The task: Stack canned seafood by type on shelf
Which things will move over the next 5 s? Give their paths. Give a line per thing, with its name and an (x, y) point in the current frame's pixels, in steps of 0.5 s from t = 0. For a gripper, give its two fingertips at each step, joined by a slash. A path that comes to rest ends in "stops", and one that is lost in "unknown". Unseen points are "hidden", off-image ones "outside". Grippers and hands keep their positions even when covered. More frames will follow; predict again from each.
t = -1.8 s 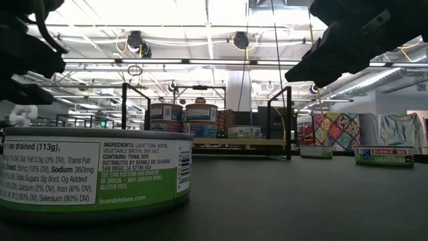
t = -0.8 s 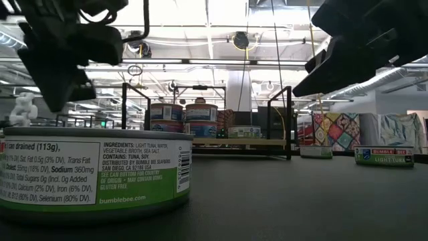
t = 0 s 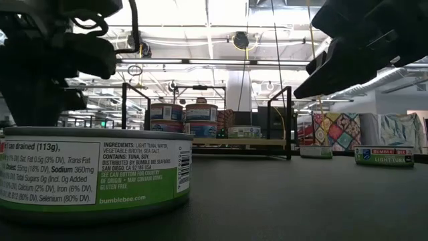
green tuna can: (32, 154) (32, 154) (32, 154) (132, 114) (180, 78) (220, 63) (236, 78) (246, 94) (242, 108) (238, 115) (239, 117)
left gripper: (41, 144)/(62, 137) (43, 149)/(70, 142) (52, 150)/(72, 144) (110, 125)/(121, 123) (162, 78)/(169, 76) (199, 64)/(203, 61) (222, 77)/(223, 74) (234, 93)/(235, 91) (231, 106)/(233, 104) (228, 112)/(230, 110) (229, 115)/(231, 112)
right gripper: (297, 98)/(294, 93) (297, 98)/(294, 93) (297, 98)/(294, 93) (299, 101)/(295, 97) (303, 110)/(299, 106) (297, 119)/(293, 115) (284, 125)/(280, 121) (276, 128)/(273, 125) stops

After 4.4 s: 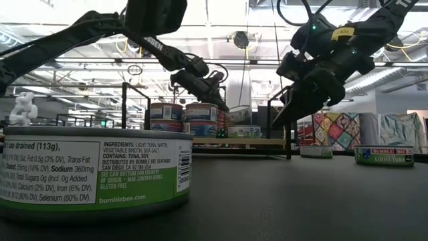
green tuna can: (238, 114) (239, 117) (240, 119) (241, 124) stops
left gripper: (227, 112)/(229, 110) (229, 114)/(231, 112) (230, 117)/(232, 114) (232, 116)/(235, 113) (233, 104)/(236, 101) (233, 65)/(237, 61) (214, 20)/(224, 16) (151, 29)/(177, 20) (97, 42)/(128, 33) (109, 50)/(141, 44) (144, 80)/(183, 69)
right gripper: (275, 128)/(272, 125) (275, 128)/(271, 125) (274, 129)/(271, 126) (274, 129)/(271, 126) (277, 130)/(274, 127) (290, 125)/(284, 120) (312, 91)/(294, 79) (330, 76)/(311, 50) (334, 69)/(314, 42) (332, 75)/(310, 45) (334, 88)/(310, 50)

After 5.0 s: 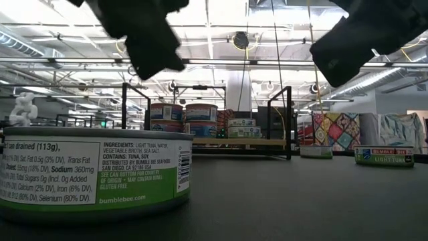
green tuna can: (94, 175) (94, 175) (94, 175) (94, 175) (94, 175) (104, 175) (156, 141) (233, 72) (255, 59) (253, 68) (247, 81)
left gripper: (144, 80)/(183, 69) (146, 90)/(184, 86) (173, 121)/(183, 118) (163, 134)/(179, 128) (154, 147)/(174, 138) (157, 152)/(171, 143) (174, 130)/(184, 125) (212, 83)/(219, 80) (232, 64)/(238, 61) (237, 69)/(241, 65) (237, 80)/(241, 77)
right gripper: (334, 88)/(310, 50) (333, 90)/(308, 60) (335, 93)/(310, 64) (337, 95)/(313, 71) (339, 98)/(316, 79) (340, 98)/(318, 82) (340, 98)/(318, 82) (333, 97)/(319, 87) (316, 97)/(312, 91) (301, 100)/(297, 96) (286, 107)/(282, 103)

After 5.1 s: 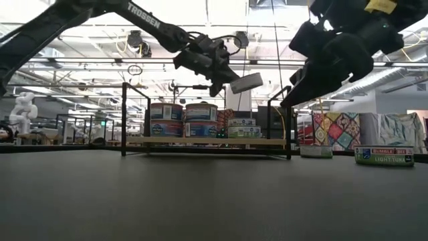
green tuna can: (246, 83) (245, 97) (246, 105) (244, 115) (245, 117) stops
left gripper: (237, 82)/(241, 78) (237, 94)/(241, 92) (241, 101)/(245, 98) (240, 110)/(243, 108) (241, 107)/(244, 104) (243, 103)/(246, 99) (241, 96)/(244, 92) (220, 72)/(222, 68) (198, 48)/(201, 44) (194, 45)/(196, 40) (200, 37)/(202, 33)
right gripper: (284, 108)/(280, 104) (280, 108)/(277, 104) (280, 108)/(277, 104) (280, 108)/(277, 105) (277, 107)/(274, 104) (274, 105)/(271, 102) (270, 105)/(267, 102) (255, 119)/(252, 116) (240, 132)/(238, 130) (239, 128)/(237, 124) (239, 117)/(236, 114)

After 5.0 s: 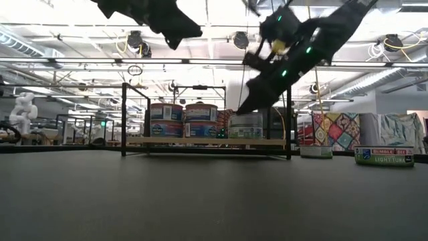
green tuna can: (384, 156) (384, 156) (384, 156) (374, 156) (307, 156) (290, 156) stops
green tuna can: (316, 152) (316, 152) (316, 152) (316, 152) (316, 152) (316, 152) (316, 152) (317, 152) (324, 153) (345, 154) (362, 156)
left gripper: (200, 37)/(202, 32) (229, 64)/(231, 57) (257, 91)/(260, 83) (263, 95)/(265, 85) (257, 106)/(259, 98) (254, 108)/(256, 101) stops
right gripper: (239, 116)/(236, 113) (311, 127)/(308, 124) (384, 138)/(381, 136) (398, 151)/(395, 149) (337, 138)/(333, 135) (319, 130)/(315, 127) (314, 125)/(311, 122) (314, 139)/(312, 136) (318, 148)/(316, 146) (331, 153)/(327, 151) (351, 154)/(347, 152)

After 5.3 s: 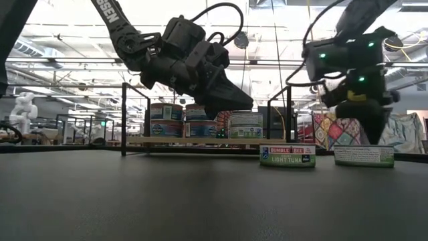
green tuna can: (288, 155) (288, 155) (288, 155) (288, 155) (288, 155) (288, 155) (288, 155) (288, 155) (288, 155) (286, 152) (277, 133)
green tuna can: (364, 156) (362, 156) (354, 156) stops
left gripper: (251, 109)/(253, 102) (253, 106)/(255, 98) (255, 107)/(257, 99) (268, 98)/(271, 87) (288, 108)/(293, 98) (282, 133)/(288, 120) (269, 151)/(276, 136) (264, 157)/(270, 141) (265, 154)/(269, 142) (266, 148)/(270, 139) (265, 129)/(268, 121)
right gripper: (375, 147)/(372, 145) (392, 150)/(389, 148) (395, 134)/(391, 131) (376, 102)/(371, 98) (378, 90)/(373, 86) (384, 85)/(379, 81) (384, 88)/(379, 84) stops

